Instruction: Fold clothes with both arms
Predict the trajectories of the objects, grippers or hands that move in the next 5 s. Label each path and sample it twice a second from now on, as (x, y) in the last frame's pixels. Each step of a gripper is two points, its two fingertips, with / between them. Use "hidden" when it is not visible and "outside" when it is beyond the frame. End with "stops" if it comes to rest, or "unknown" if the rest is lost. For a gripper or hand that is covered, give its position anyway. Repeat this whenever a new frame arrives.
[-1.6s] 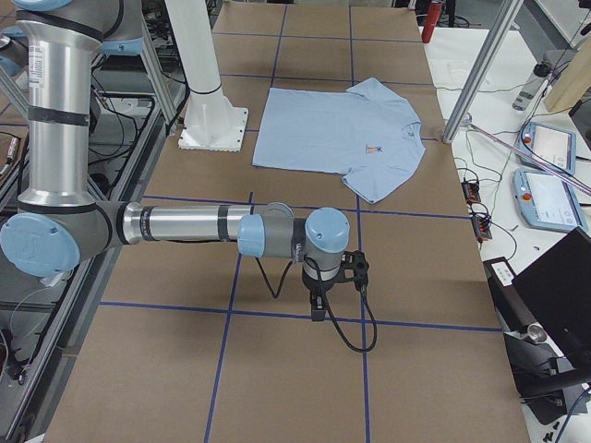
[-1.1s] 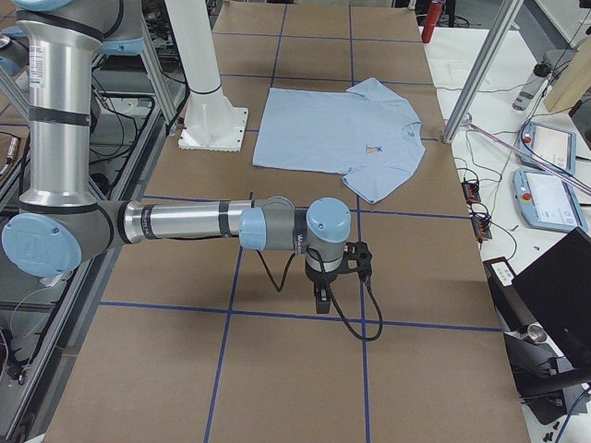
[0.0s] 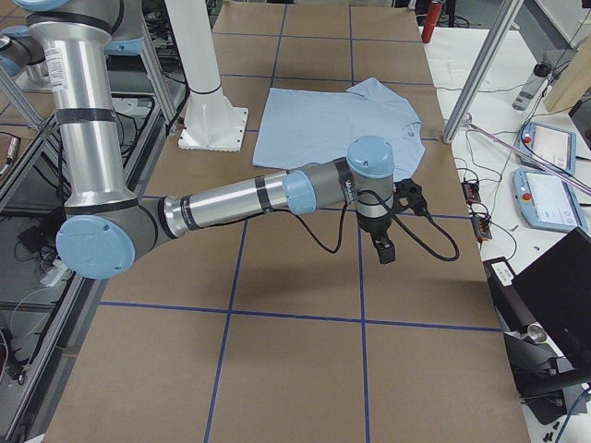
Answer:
robot's right gripper: (369, 231)/(383, 260) (376, 213)/(385, 239) (378, 192)/(381, 214) (371, 192)/(372, 211) (370, 193)/(371, 205) (373, 200)/(373, 202) (378, 191)/(378, 191) (381, 160)/(381, 160) (374, 147)/(374, 147) stops

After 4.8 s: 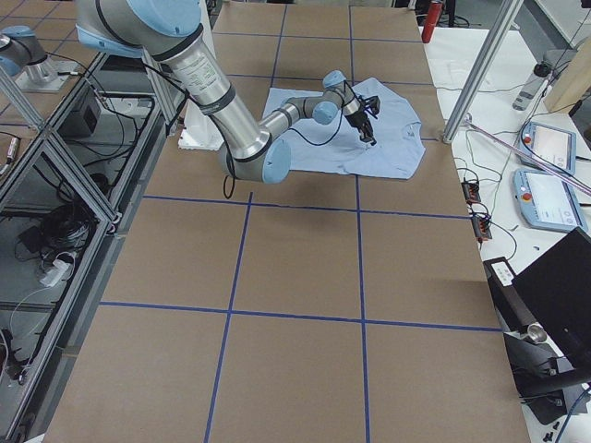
robot's left gripper: outside outside outside outside (373, 18)/(369, 25) (374, 49)/(373, 53) (374, 72)/(375, 75) (373, 74)/(374, 78) (372, 77)/(373, 80) stops
robot's right gripper: (375, 146)/(375, 146) (376, 145)/(376, 145) (386, 125)/(385, 136) (402, 118)/(404, 133) (421, 148)/(429, 168) (419, 178)/(429, 203) stops

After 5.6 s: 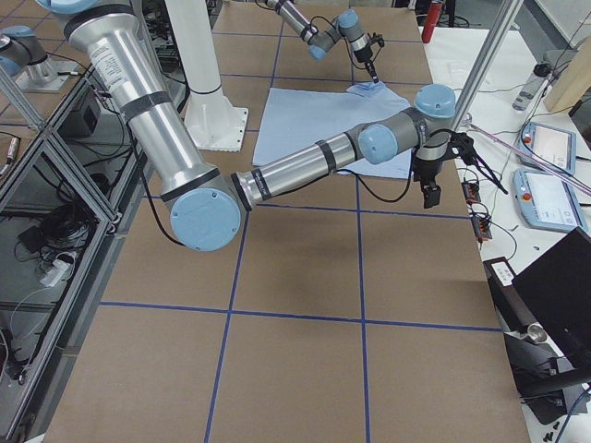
robot's left gripper: (376, 83)/(376, 83) (371, 103)/(371, 103) (368, 108)/(368, 108) (365, 97)/(366, 104) (349, 78)/(348, 86) (330, 79)/(331, 82) (303, 75)/(303, 79) (280, 83)/(281, 88) (273, 88)/(274, 92) stops
robot's right gripper: (417, 182)/(427, 207) (417, 182)/(427, 207) (416, 184)/(426, 209) (408, 185)/(416, 210) (367, 168)/(368, 189) (313, 149)/(308, 169) (273, 146)/(266, 165) (266, 147)/(258, 163) stops

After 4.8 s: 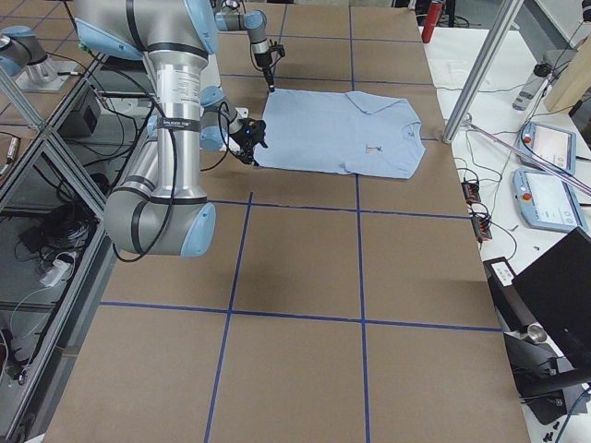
light blue T-shirt: (339, 133) (339, 133) (339, 133) (339, 133) (339, 133) (339, 133) (339, 133) (339, 133) (339, 132) (339, 131) (317, 122)
robot's left gripper: (272, 91)/(273, 93) (272, 92)/(273, 92) (272, 92)/(272, 92) (272, 92)/(272, 92) (272, 92)/(272, 93) (272, 92)/(272, 93) (272, 92)/(272, 93) (272, 92)/(272, 93) (272, 92)/(272, 93) (271, 87)/(272, 87) (257, 53)/(257, 53)
robot's right gripper: (266, 149)/(258, 165) (266, 149)/(258, 164) (266, 153)/(258, 165) (265, 156)/(257, 167) (262, 158)/(255, 167) (259, 158)/(252, 167) (258, 159)/(252, 166) (257, 161)/(253, 167) (255, 163)/(254, 165) (258, 154)/(258, 155) (247, 127)/(247, 127)

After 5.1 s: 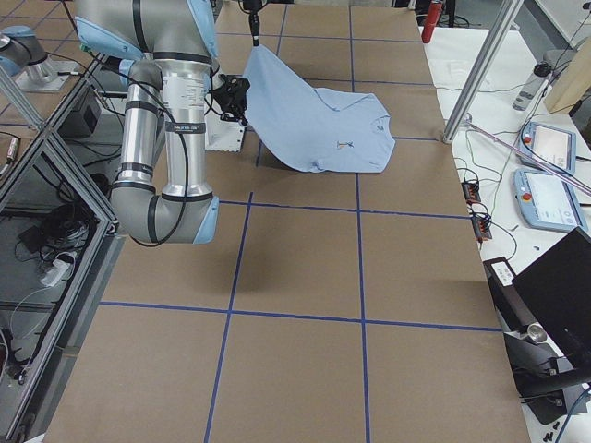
light blue T-shirt: (314, 121) (324, 121) (334, 120) (344, 120) (344, 124) (344, 128) stops
robot's left gripper: (256, 49)/(256, 49) (275, 38)/(275, 38) (317, 36)/(317, 36) (343, 45)/(343, 45) (360, 63)/(360, 63) (368, 80)/(368, 80) (367, 87)/(367, 87) (367, 84)/(367, 87) (344, 72)/(342, 80) (319, 81)/(319, 88) (315, 87)/(315, 92)
robot's right gripper: (247, 125)/(246, 125) (263, 116)/(263, 116) (302, 111)/(301, 112) (341, 119)/(341, 119) (365, 135)/(365, 135) (371, 148)/(371, 148) (371, 153)/(371, 153) (370, 150)/(368, 154) (372, 140)/(366, 154) stops

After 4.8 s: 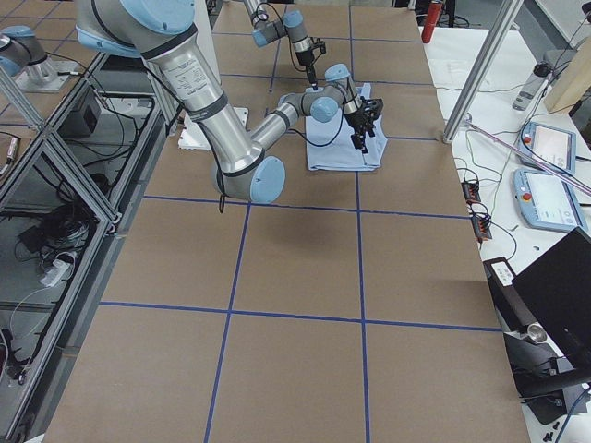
light blue T-shirt: (344, 129) (344, 129) (344, 129) (343, 127) (342, 125) (352, 118) (364, 110) (370, 106) stops
robot's left gripper: (316, 86)/(316, 91) (314, 88)/(314, 93) (311, 91)/(311, 94) (310, 93)/(310, 93) (318, 85)/(318, 85) (357, 71)/(357, 72) (394, 73)/(394, 73) (396, 66)/(394, 73) (391, 59)/(388, 70) stops
robot's right gripper: (372, 138)/(366, 153) (372, 138)/(366, 153) (372, 139)/(366, 154) (372, 140)/(366, 155) (372, 140)/(366, 155) (372, 140)/(366, 155) (372, 138)/(365, 153) (371, 133)/(364, 149) (374, 119)/(367, 134) (370, 121)/(365, 133) (368, 127)/(365, 136)

